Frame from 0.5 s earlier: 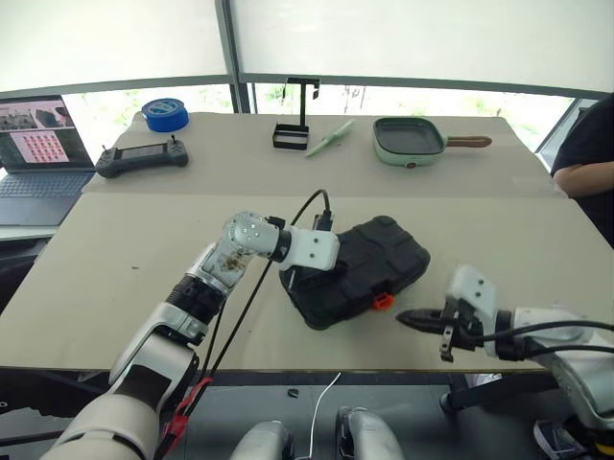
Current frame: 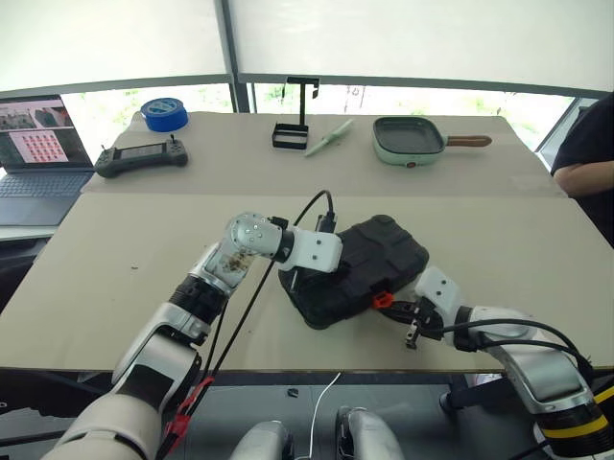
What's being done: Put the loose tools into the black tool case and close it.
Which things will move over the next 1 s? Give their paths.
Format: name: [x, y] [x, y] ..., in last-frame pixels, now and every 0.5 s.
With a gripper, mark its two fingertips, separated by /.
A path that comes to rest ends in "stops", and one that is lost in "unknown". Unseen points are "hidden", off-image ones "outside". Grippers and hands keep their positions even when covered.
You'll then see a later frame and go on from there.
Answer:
black tool case with red latch: [354, 270] [346, 267] [335, 264]
left gripper: [349, 264]/[348, 270] [335, 257]/[334, 268] [292, 243]/[293, 266]
right gripper: [377, 306]/[376, 309] [391, 293]/[387, 301] [420, 278]/[413, 298]

